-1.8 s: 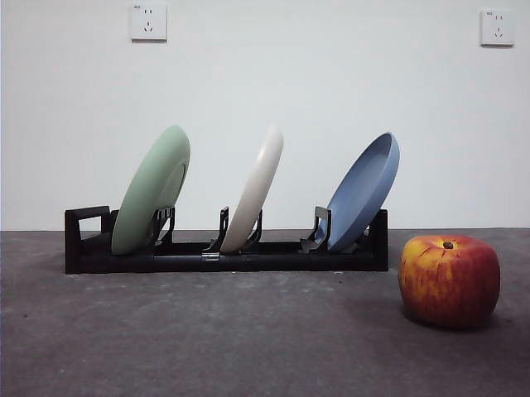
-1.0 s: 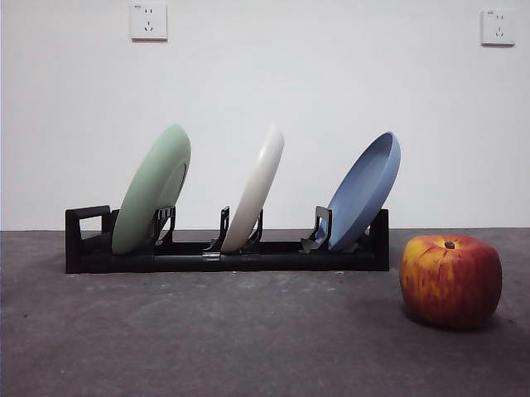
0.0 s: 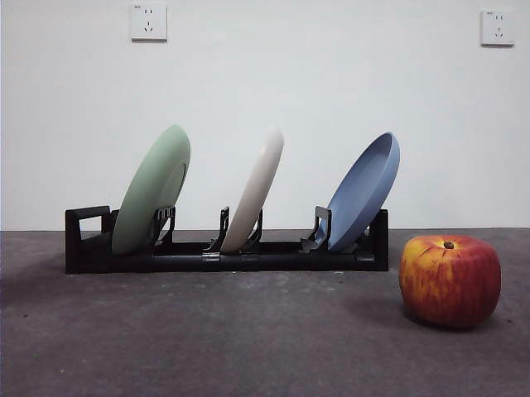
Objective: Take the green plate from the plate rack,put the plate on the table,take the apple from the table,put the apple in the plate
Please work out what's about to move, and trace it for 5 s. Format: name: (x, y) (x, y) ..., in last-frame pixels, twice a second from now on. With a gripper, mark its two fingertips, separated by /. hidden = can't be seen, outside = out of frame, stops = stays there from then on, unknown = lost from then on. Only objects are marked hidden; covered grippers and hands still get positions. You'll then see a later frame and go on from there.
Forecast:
green plate: (152, 190) (152, 190) (152, 190) (152, 190) (152, 190) (149, 189) (167, 132) (177, 9) (95, 14) (124, 165) (157, 276)
left gripper: outside outside (63, 12)/(112, 2) (120, 69)/(174, 52) (145, 129)/(192, 115) (166, 142)/(186, 140) (190, 93)/(199, 97) outside outside (182, 130)/(194, 141) (222, 268)/(232, 279)

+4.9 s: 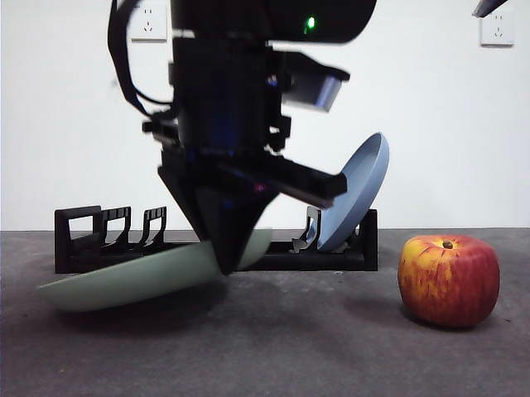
green plate: (155, 273) (170, 299) stops
red-yellow apple: (449, 280) (449, 280) (449, 280) (449, 280) (449, 280) (451, 281) (442, 281) (271, 122) (196, 172) (190, 224) (189, 259)
left gripper: (220, 265)/(227, 275) (237, 294)/(271, 308) outside outside outside outside outside outside outside outside outside
right gripper: (425, 0)/(476, 16) (425, 0)/(476, 16) outside outside (451, 169)/(519, 179) (407, 247)/(504, 252) (402, 270)/(492, 268) (237, 101)/(314, 129) (163, 160)/(236, 174) (154, 216)/(231, 219) (151, 251)/(233, 249)

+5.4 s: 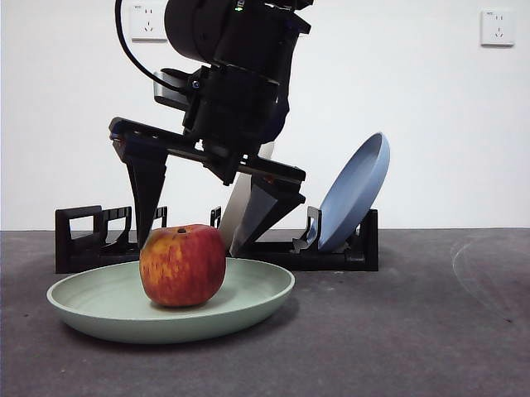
right gripper: (141, 249)/(234, 256) (157, 190)/(250, 202) outside outside outside outside outside outside outside outside outside

